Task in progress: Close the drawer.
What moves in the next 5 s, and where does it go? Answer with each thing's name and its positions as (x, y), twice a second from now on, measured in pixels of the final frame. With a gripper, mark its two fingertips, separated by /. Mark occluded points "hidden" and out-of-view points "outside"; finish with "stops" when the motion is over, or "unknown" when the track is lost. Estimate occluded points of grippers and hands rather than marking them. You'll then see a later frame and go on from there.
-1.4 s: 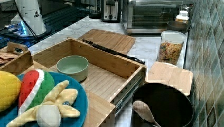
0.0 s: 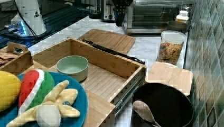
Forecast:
wooden drawer with black handle: (93, 72) (93, 72) (93, 72) (93, 72) (93, 72) (90, 74) (75, 88) (60, 101) (51, 109) stops
black robot gripper: (118, 26)/(120, 26) (117, 39)/(120, 39) (117, 48)/(119, 48) (116, 50)/(118, 50) (115, 52)/(118, 53) (112, 56)/(114, 57) (98, 66)/(101, 67) (84, 77)/(87, 78) (76, 83)/(80, 84) stops

